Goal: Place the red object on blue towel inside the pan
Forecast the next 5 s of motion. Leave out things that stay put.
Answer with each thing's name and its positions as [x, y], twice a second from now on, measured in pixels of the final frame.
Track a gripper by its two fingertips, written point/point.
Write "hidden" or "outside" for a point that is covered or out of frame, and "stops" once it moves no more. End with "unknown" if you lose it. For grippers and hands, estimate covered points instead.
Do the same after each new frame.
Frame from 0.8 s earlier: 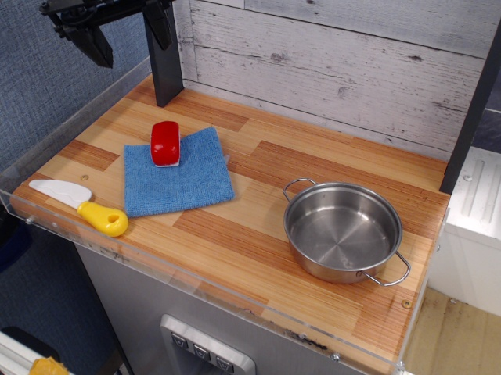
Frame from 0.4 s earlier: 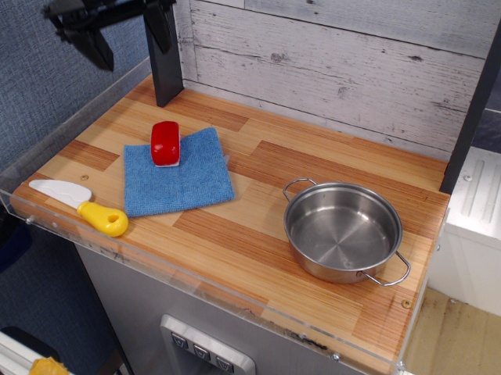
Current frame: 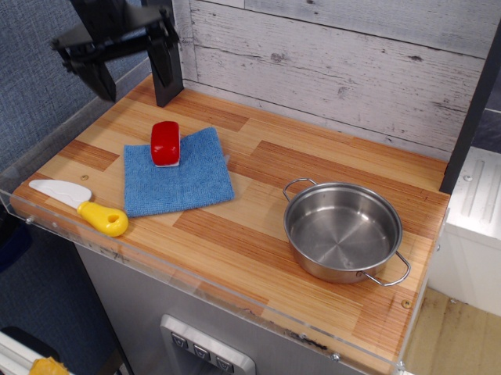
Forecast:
red and white toy sushi: [165, 144] [165, 144] [164, 144] [162, 143] [158, 139] [158, 136] [213, 128] [281, 117] [342, 130] [355, 179] [347, 213]
black robot gripper: [111, 101]/[168, 85] [112, 133]/[167, 119] [117, 153]/[170, 141] [127, 155]/[179, 144] [136, 153]/[178, 143] [140, 151]/[178, 142] [194, 143]/[234, 135] [261, 133]/[304, 127] [320, 146]/[366, 144] [332, 190]/[379, 196] [325, 223]/[369, 231]

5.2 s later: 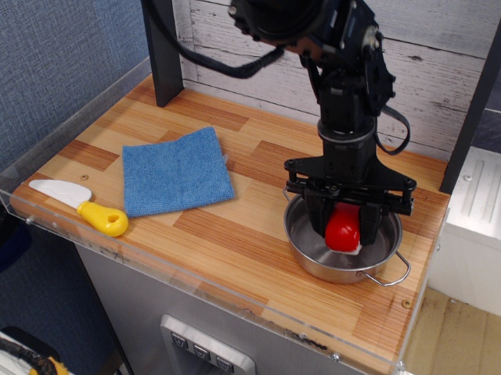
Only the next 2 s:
red and white toy sushi: [344, 226] [357, 227] [365, 227] stops
steel pan with two handles: [344, 232] [349, 226] [353, 226] stops
black robot gripper: [323, 235]/[366, 244] [334, 236]/[379, 246] [325, 238]/[387, 253] [319, 209]/[387, 217] [314, 179]/[387, 181]

